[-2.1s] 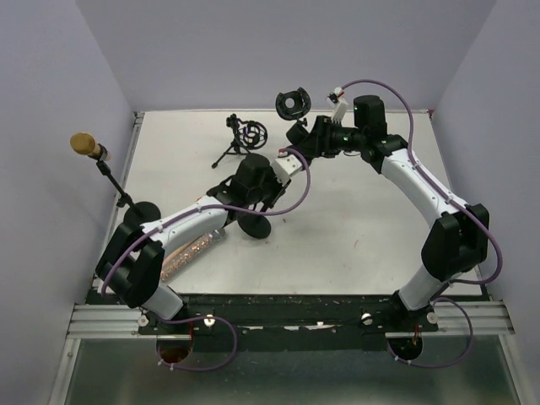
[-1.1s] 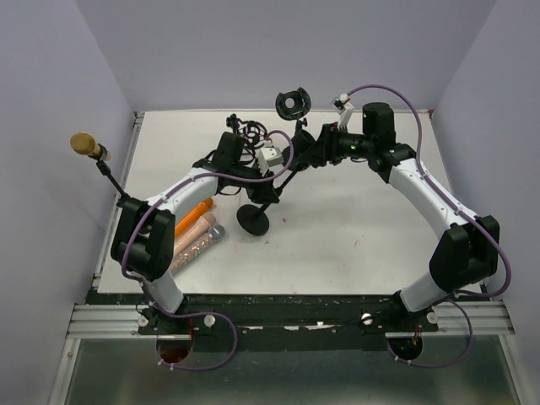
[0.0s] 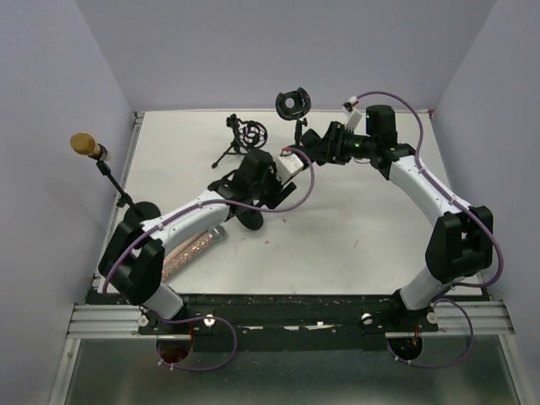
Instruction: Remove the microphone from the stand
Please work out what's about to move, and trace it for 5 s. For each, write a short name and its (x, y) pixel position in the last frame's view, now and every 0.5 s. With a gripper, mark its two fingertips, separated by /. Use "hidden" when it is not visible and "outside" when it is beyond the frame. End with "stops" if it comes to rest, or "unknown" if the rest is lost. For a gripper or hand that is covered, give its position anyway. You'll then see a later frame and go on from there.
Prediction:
black round-base stand with cup clip: (279, 181) (279, 187) (279, 185) (277, 178) (277, 180) (278, 187) (278, 186) (277, 185) (277, 189) (282, 178) (295, 165)
robot's left gripper: (266, 176)/(281, 194) (274, 183)/(279, 200) (283, 198)/(283, 198) (277, 182)/(277, 182) (265, 165)/(272, 180) (281, 195)/(283, 200) (272, 193)/(275, 197) (276, 182)/(284, 192) (282, 194)/(285, 203) (284, 186)/(287, 190) (293, 178)/(300, 183)
robot's right gripper: (306, 156)/(315, 158) (308, 166)/(315, 164) (308, 166)/(315, 164) (308, 156)/(316, 160) (309, 163)/(316, 164) (308, 168)/(315, 166) (304, 165)/(311, 168) (306, 161)/(313, 165) (306, 166)/(313, 166) (311, 148)/(320, 152) (314, 138)/(325, 141)

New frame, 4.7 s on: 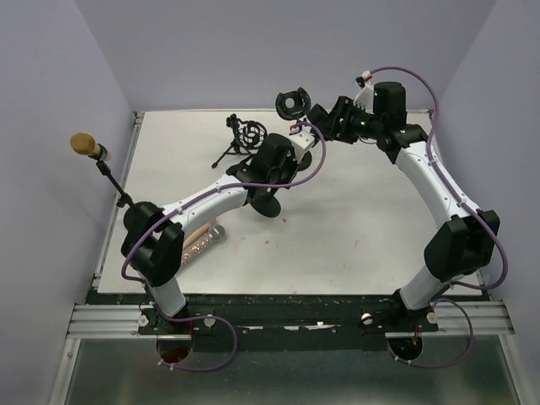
gold microphone: (90, 147) (90, 147) (90, 147) (90, 147) (90, 147) (90, 147) (90, 147) (90, 147) hidden hidden (98, 135)
black round-base stand with cup clip: (290, 164) (299, 166) (295, 180) (293, 188) (292, 195) (320, 167) (340, 143) (343, 135) stops
robot's left gripper: (287, 169)/(292, 172) (292, 171)/(306, 181) (283, 123)/(294, 134) (296, 136)/(303, 141) (289, 155)/(295, 160) (278, 156)/(286, 163) (230, 135)/(251, 152) (104, 131)/(146, 133) (63, 165)/(102, 155) (81, 173)/(109, 166) (104, 158)/(111, 156)
robot's right gripper: (313, 130)/(324, 134) (314, 138)/(325, 138) (301, 155)/(310, 145) (299, 167)/(306, 155) (292, 182)/(298, 170) (308, 163)/(320, 155) (342, 121)/(357, 118) (343, 105)/(368, 102) (338, 107)/(362, 106) (333, 108)/(355, 107) (333, 110)/(355, 109)

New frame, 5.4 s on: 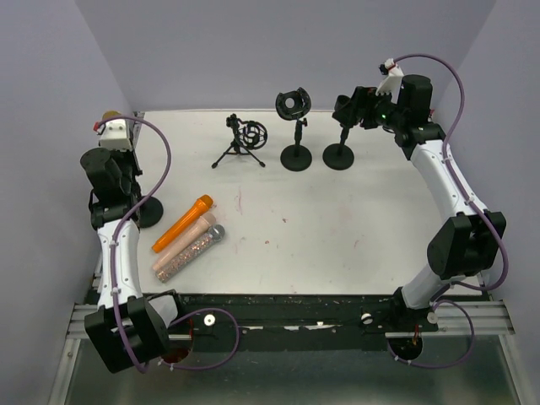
gold microphone: (118, 127) (191, 123) (241, 135) (259, 150) (261, 153) (259, 152) (259, 148) (259, 141) (284, 110) (284, 97) (266, 98)
black round-base stand with thin clip: (137, 183) (202, 173) (243, 185) (257, 197) (257, 198) (257, 197) (257, 196) (255, 192) (255, 188) stops
orange microphone: (183, 224) (197, 221) (218, 221) (224, 223) stops
robot's left gripper: (123, 149)/(130, 148) (190, 139)/(196, 141) (242, 153)/(246, 157) (251, 157)/(260, 173) (245, 143)/(258, 165) (244, 132)/(258, 155) (242, 150)/(254, 168) (254, 162)/(254, 162) (254, 158)/(258, 164) (254, 113)/(268, 133) (279, 115)/(283, 121)
robot's right gripper: (334, 114)/(356, 112) (333, 120)/(353, 117) (325, 131)/(340, 122) (295, 164)/(300, 142) (270, 162)/(269, 139) (259, 159)/(255, 132) (250, 163)/(246, 142) (248, 150)/(248, 141) (296, 79)/(301, 72) (272, 102)/(273, 94) (257, 101)/(257, 92)

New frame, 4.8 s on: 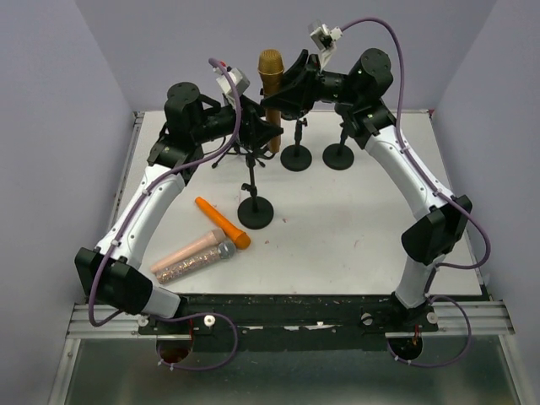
gold microphone: (272, 100) (257, 94) (194, 138) (188, 217) (184, 237) (186, 236) (176, 232) (168, 218) (170, 219) (185, 241) (185, 241)
robot's left gripper: (270, 111)/(283, 127) (267, 109)/(273, 116) (176, 148)/(184, 157) (171, 222)/(175, 231) (169, 243)/(173, 252) (169, 242)/(174, 252) (172, 225)/(178, 236) (164, 190)/(176, 196) (158, 204)/(168, 207) (159, 206)/(169, 210) (168, 194)/(179, 197)
robot's right gripper: (261, 100)/(261, 91) (259, 110)/(259, 86) (269, 133)/(271, 107) (272, 142)/(276, 114) (272, 147)/(276, 119) (274, 158)/(280, 133) (274, 162)/(281, 141) (276, 175)/(284, 158) (281, 176)/(290, 155) (278, 184)/(288, 167) (250, 193)/(264, 171)

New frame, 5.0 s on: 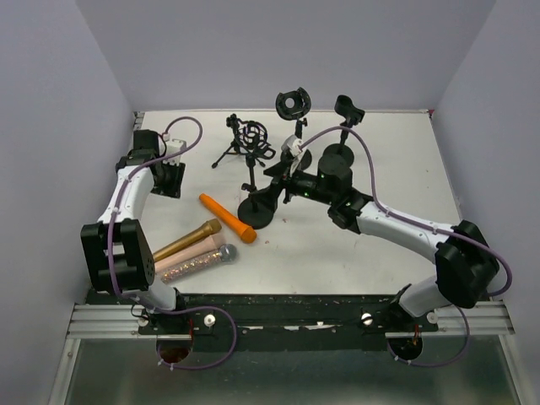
black round-base stand with thin clip: (255, 187) (255, 187) (261, 192) (276, 201) (287, 205) stops
robot's left gripper: (168, 193)/(179, 196) (180, 173)/(191, 175) (199, 167)/(208, 175) (249, 186)/(250, 198) (274, 202)/(273, 210) (275, 198)/(274, 205) (281, 192)/(281, 192) (273, 206)/(272, 217) (277, 200)/(277, 207) (277, 206)/(277, 209) (278, 210)/(279, 212)
robot's right gripper: (249, 193)/(264, 171) (245, 179)/(262, 166) (248, 172)/(249, 171) (273, 186)/(273, 186) (283, 192)/(283, 192) stops

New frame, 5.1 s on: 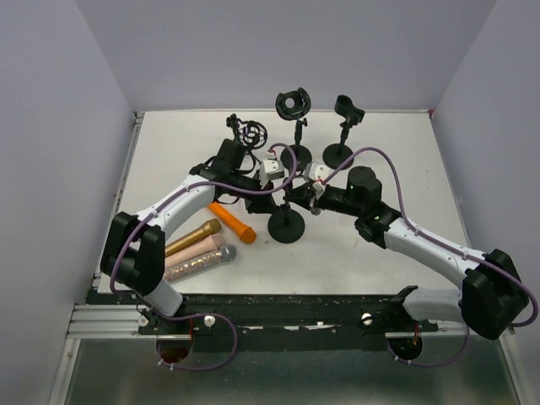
robot's left gripper: (278, 211)/(279, 212) (281, 210)/(282, 210) (281, 209)/(284, 209) (272, 196)/(274, 211) (281, 193)/(279, 205) (281, 197)/(278, 207) (279, 197)/(279, 197) (282, 199)/(282, 199) (284, 201)/(286, 203) (275, 189)/(280, 196) (284, 202)/(285, 204)

